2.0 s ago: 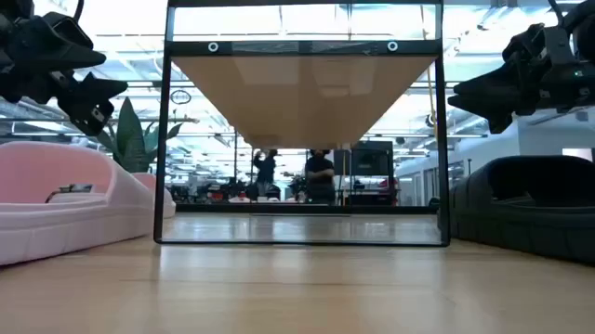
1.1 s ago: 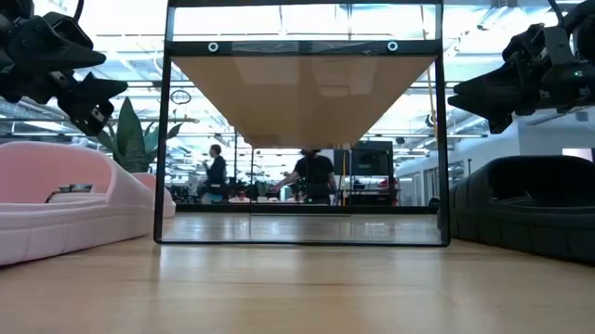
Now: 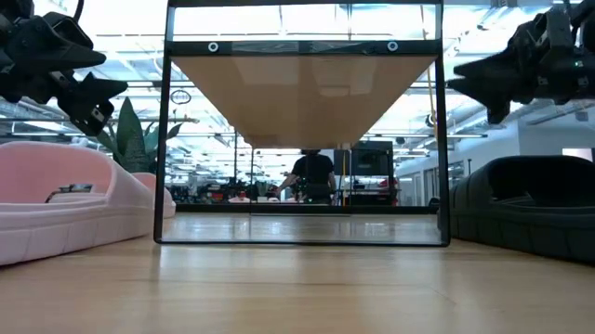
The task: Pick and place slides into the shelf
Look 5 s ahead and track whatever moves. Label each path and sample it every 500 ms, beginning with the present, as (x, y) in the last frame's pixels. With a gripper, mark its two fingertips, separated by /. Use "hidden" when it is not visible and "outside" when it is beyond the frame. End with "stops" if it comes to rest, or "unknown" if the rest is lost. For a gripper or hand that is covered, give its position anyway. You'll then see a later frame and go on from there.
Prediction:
robot's left gripper: (123, 88)/(102, 64) (146, 71)/(134, 49) outside outside outside outside outside outside outside outside outside
robot's right gripper: (450, 78)/(445, 89) (472, 17)/(467, 33) outside outside (460, 37)/(459, 39) (480, 79)/(474, 88) (497, 149)/(489, 151) (487, 156)/(480, 155) (488, 173)/(481, 169) (482, 176)/(475, 173) (482, 180)/(475, 176)

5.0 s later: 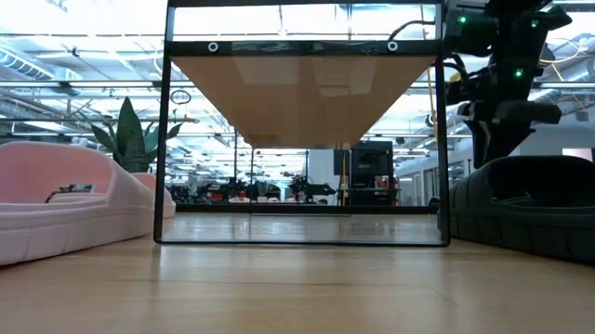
black slide sandal: (493, 199) (493, 199) (493, 199) (493, 199) (482, 159) (471, 118) (449, 79) (386, 46) (324, 30) (300, 40) (300, 55)
robot's right gripper: (482, 180)/(475, 176) (483, 181)/(476, 177) (484, 193)/(478, 188) (484, 199)/(479, 192) (485, 203)/(480, 196) (481, 197)/(481, 197) (423, 74)/(423, 74) (345, 20)/(345, 20) (298, 29)/(298, 29) (283, 42)/(283, 41) (274, 71)/(274, 71)

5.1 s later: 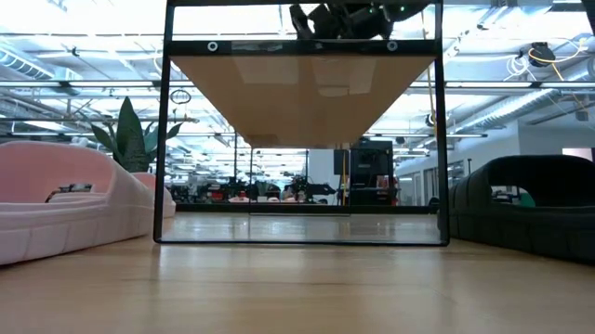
black slide sandal: (301, 58) hidden hidden hidden hidden hidden hidden hidden (309, 68) stops
robot's right gripper: (274, 75)/(274, 75) (278, 87)/(278, 87) (280, 94)/(280, 94) (277, 109)/(276, 109) (278, 111)/(277, 111) (278, 115)/(277, 114) (277, 116)/(274, 112) (279, 121)/(273, 113) (284, 117)/(277, 107) (292, 116)/(284, 107) (305, 107)/(297, 98)

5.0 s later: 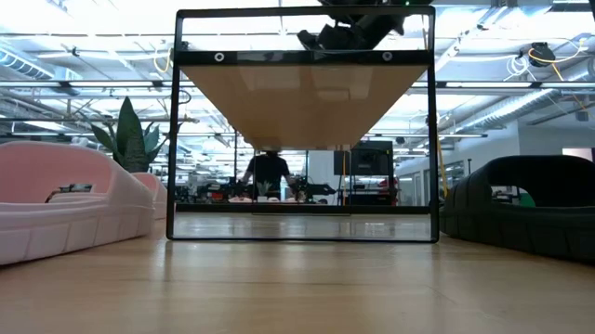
robot's right gripper: (305, 107)/(297, 98) (336, 50)/(331, 42) (428, 29)/(421, 29) outside/(503, 6) (577, 46)/(546, 71) (569, 124)/(544, 138) (582, 149)/(557, 161) (579, 160)/(557, 171) (580, 173)/(559, 182) (581, 166)/(560, 177) outside/(576, 137)

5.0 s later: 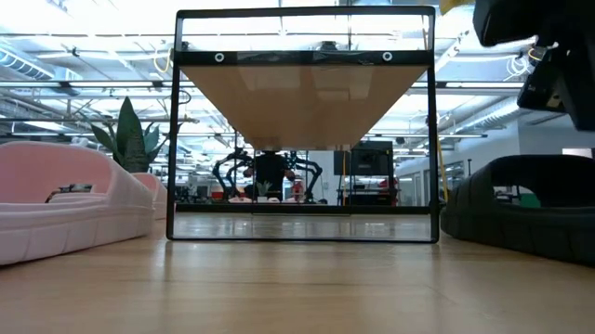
robot's right gripper: outside/(576, 137) outside/(576, 95) (578, 35)/(553, 60) outside outside/(577, 46) outside/(573, 51) outside outside outside/(557, 117) (574, 160)/(542, 146) (532, 162)/(509, 147)

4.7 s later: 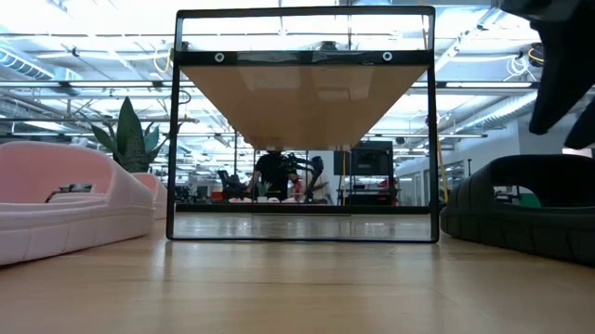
black slide sandal: (541, 211) (540, 208) (540, 205) (544, 144) (552, 43) hidden hidden hidden (315, 17) (320, 1) (335, 0)
robot's left gripper: outside outside outside outside outside outside outside outside outside outside (233, 6)/outside
robot's right gripper: (548, 158)/(522, 143) (541, 175)/(517, 159) (519, 194)/(500, 177) (501, 186)/(500, 185) (534, 36)/(533, 36) outside outside outside outside outside outside

